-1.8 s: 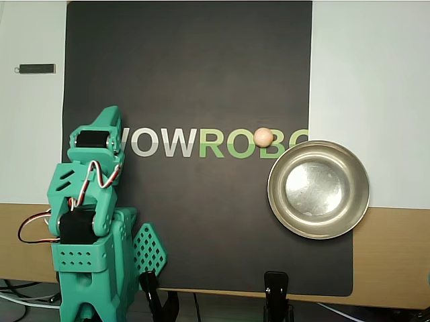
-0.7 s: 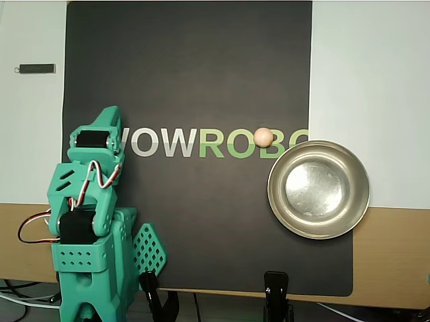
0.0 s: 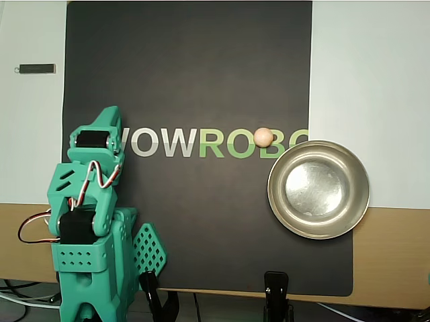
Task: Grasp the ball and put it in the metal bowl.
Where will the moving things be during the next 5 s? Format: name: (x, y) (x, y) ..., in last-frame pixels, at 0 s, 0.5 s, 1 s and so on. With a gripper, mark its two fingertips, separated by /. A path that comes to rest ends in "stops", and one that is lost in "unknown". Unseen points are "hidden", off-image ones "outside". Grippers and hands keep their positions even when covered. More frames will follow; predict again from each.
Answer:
teal robot gripper: (113, 107)/(116, 111) (113, 107)/(116, 111) (113, 107)/(116, 111) (113, 108)/(116, 111) (113, 108)/(117, 112) (113, 105)/(116, 109) (116, 108)/(118, 113) (124, 106)/(125, 111) (138, 106)/(138, 111) (151, 109)/(150, 113) (160, 112)/(157, 115)

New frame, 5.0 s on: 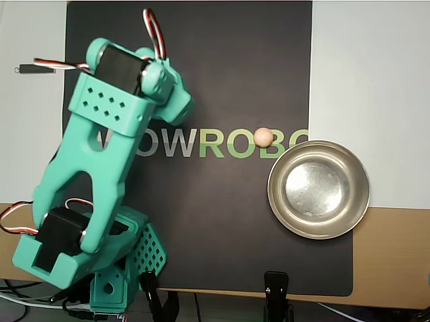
teal robot gripper: (160, 112)/(157, 115) (177, 113)/(174, 116) (202, 123)/(198, 125) (227, 137)/(223, 138) (251, 139)/(247, 140) (257, 139)/(252, 141) (265, 138)/(255, 140) (272, 136)/(256, 141) (276, 135)/(256, 141) stops

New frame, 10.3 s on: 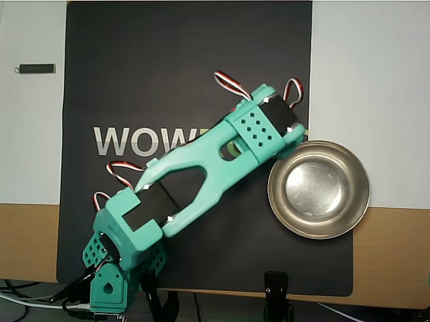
teal robot gripper: (269, 138)/(252, 143) (269, 140)/(251, 145) (270, 142)/(253, 148) (280, 159)/(263, 165) (290, 168)/(273, 176) (308, 176)/(293, 188) (331, 184)/(320, 199) (336, 184)/(324, 199) stops

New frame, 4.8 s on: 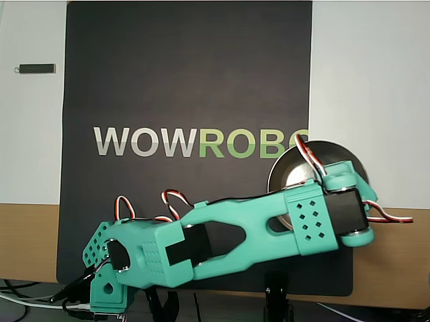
teal robot gripper: (335, 186)/(323, 200) (339, 181)/(323, 200) (339, 181)/(323, 200) (338, 180)/(323, 199) (337, 175)/(322, 194) (320, 158)/(306, 178) (278, 124)/(266, 144) (210, 93)/(202, 114) (147, 79)/(142, 100) (121, 76)/(116, 98) (114, 78)/(109, 99)

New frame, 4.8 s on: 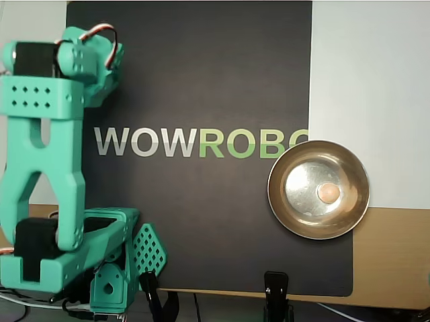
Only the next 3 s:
teal robot gripper: (113, 76)/(108, 97) (115, 81)/(111, 102) (116, 87)/(113, 106) (119, 92)/(117, 110) (122, 100)/(122, 112) (124, 107)/(126, 112) (124, 107)/(126, 112)

